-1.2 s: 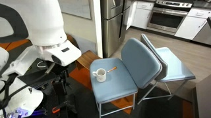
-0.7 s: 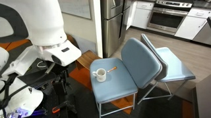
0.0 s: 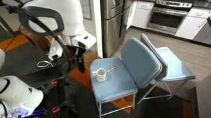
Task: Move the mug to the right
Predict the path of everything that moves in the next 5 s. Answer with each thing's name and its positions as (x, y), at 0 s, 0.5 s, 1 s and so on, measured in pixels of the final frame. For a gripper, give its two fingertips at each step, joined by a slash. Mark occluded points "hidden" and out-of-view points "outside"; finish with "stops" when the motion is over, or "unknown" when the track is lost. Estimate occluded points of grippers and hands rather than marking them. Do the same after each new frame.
white mug: (101, 75) (101, 75) (101, 75) (101, 75) (101, 75) (101, 75) (103, 76) (106, 78) (109, 80) (111, 79) (112, 79)
gripper: (84, 72)/(82, 61) (98, 69)/(97, 60) (105, 76)/(104, 67) (106, 80)/(105, 71) (104, 81)/(102, 72) (104, 80)/(102, 75) (103, 79)/(102, 78) (108, 81)/(107, 80) (110, 83)/(110, 82) (112, 81)/(112, 81) (113, 81)/(113, 80)

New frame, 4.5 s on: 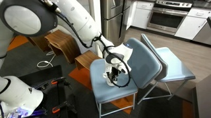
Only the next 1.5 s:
gripper: (112, 81)/(112, 81) (113, 81)/(113, 80) (114, 83)/(113, 80) (114, 79)/(112, 71)

